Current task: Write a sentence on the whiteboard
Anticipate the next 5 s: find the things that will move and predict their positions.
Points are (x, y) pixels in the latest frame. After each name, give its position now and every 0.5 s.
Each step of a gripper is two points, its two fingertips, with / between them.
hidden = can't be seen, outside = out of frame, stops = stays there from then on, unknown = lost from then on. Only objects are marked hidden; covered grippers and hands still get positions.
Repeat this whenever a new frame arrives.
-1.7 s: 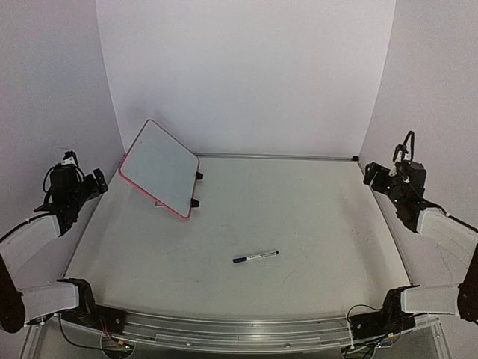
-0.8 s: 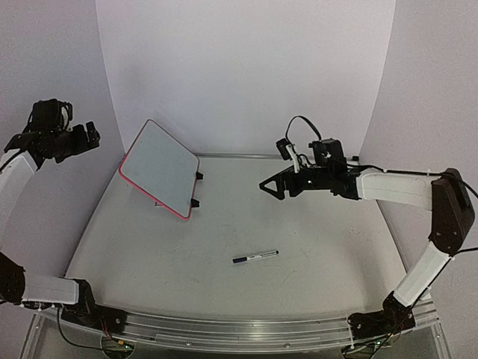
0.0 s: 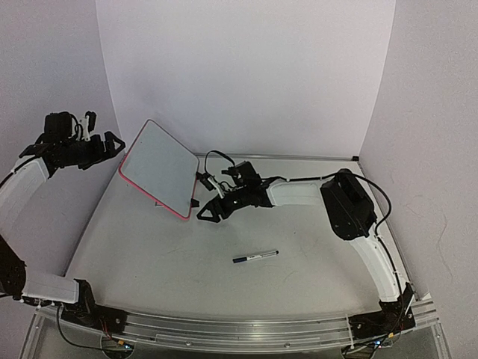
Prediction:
red-framed whiteboard: (162, 168) (162, 168) (162, 168) (164, 168) (166, 167) (168, 167) (182, 174) (196, 182) (201, 184) stops
left gripper: (125, 146)/(123, 144) (129, 152)/(127, 150) (134, 159)/(131, 156) (133, 160)/(131, 157) (133, 162)/(131, 159) (132, 164)/(131, 161) (143, 168)/(142, 165) (153, 173)/(153, 170) (158, 174)/(158, 171) stops
right gripper: (197, 218)/(198, 215) (193, 213)/(194, 210) (190, 208)/(191, 205) (195, 214)/(196, 211) (199, 220)/(200, 217) (204, 226)/(205, 223) (210, 231)/(211, 228) (215, 236)/(216, 233) (218, 233)/(219, 230) (218, 227)/(220, 224) (220, 228)/(222, 225)

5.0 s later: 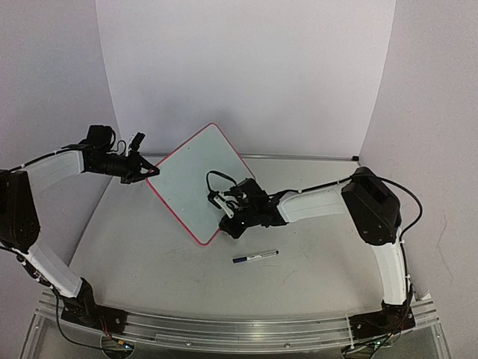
red-framed whiteboard: (203, 183) (210, 185) (218, 188) (223, 189) (223, 189) (223, 189) (223, 189) (228, 188) (243, 189) (251, 189) (251, 189)
left gripper: (160, 173)/(159, 170) (169, 174)/(167, 171) (177, 176)/(176, 173) (180, 175)/(178, 172) (167, 168)/(166, 165) (156, 162)/(155, 159) (149, 159)/(148, 157) (148, 165)/(146, 162) (148, 175)/(147, 173) (148, 186)/(147, 183) (146, 194)/(146, 192)
right gripper: (220, 227)/(222, 224) (220, 232)/(223, 229) (221, 236)/(224, 234) (227, 238)/(230, 235) (245, 231)/(247, 229) (259, 226)/(261, 223) (260, 224)/(262, 221) (265, 220)/(267, 217) (274, 226)/(278, 224) (273, 238)/(276, 235) (259, 252)/(260, 249)

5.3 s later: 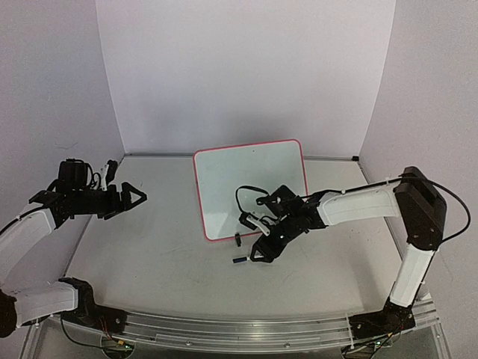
white marker: (258, 256) (258, 259) (258, 263) (254, 260) (241, 255) (243, 255) (243, 247) (241, 215) stops
dark blue marker cap: (240, 260) (239, 259) (239, 258) (234, 251) (221, 244) (222, 244) (223, 239) (215, 214) (213, 211) (214, 212) (217, 212)
left gripper: (146, 198)/(146, 196) (157, 210)/(156, 207) (168, 222)/(167, 219) (185, 235)/(185, 232) (215, 241)/(215, 238) (223, 243)/(223, 240) (225, 240)/(224, 236) (218, 214)/(216, 211) stops
right gripper: (250, 260)/(252, 256) (249, 261)/(251, 257) (248, 262)/(250, 259) (242, 258)/(244, 254) (229, 251)/(231, 248) (229, 252)/(231, 248) (229, 248)/(231, 245) (234, 219)/(235, 216) (234, 213)/(235, 210) stops

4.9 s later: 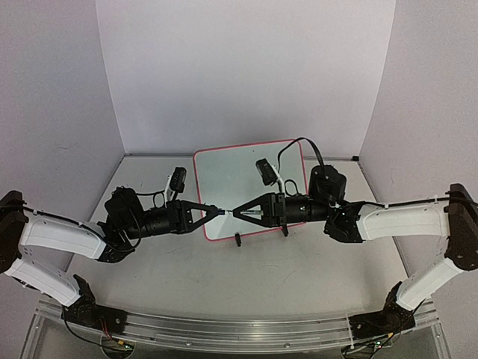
white marker: (243, 212) (243, 211) (248, 208) (260, 208) (262, 217) (264, 226) (266, 225) (257, 207) (237, 181) (227, 173) (223, 166)
dark blue marker cap: (217, 212) (217, 211) (208, 204) (187, 201) (184, 233) (180, 265) (186, 260) stops
left gripper: (219, 212)/(217, 209) (219, 212)/(217, 209) (210, 204)/(208, 201) (189, 201)/(187, 198) (186, 233)/(185, 230) (183, 266)/(183, 263) (188, 262)/(187, 259) (188, 210)/(187, 207) (194, 174)/(193, 172) (197, 171)/(197, 168) (198, 172)/(197, 169)
right gripper: (232, 214)/(233, 211) (233, 212)/(233, 209) (240, 209)/(241, 206) (256, 209)/(257, 206) (257, 218)/(258, 215) (258, 227)/(258, 224) (259, 226)/(260, 223) (249, 208)/(250, 205) (230, 182)/(231, 179) (219, 174)/(220, 171) (215, 167)/(216, 164)

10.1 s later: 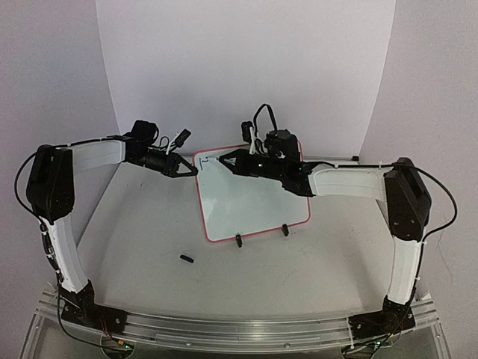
white marker: (226, 160) (227, 159) (228, 165) (230, 166) (232, 164) (233, 163) (233, 162) (234, 166) (237, 169) (237, 163) (233, 162)
right gripper: (219, 160)/(220, 157) (220, 159)/(220, 156) (221, 165)/(221, 162) (222, 166)/(223, 163) (224, 164)/(224, 161) (225, 163)/(226, 160) (225, 163)/(226, 160) (227, 167)/(227, 164) (229, 170)/(230, 167) (229, 163)/(230, 160) (225, 163)/(226, 160)

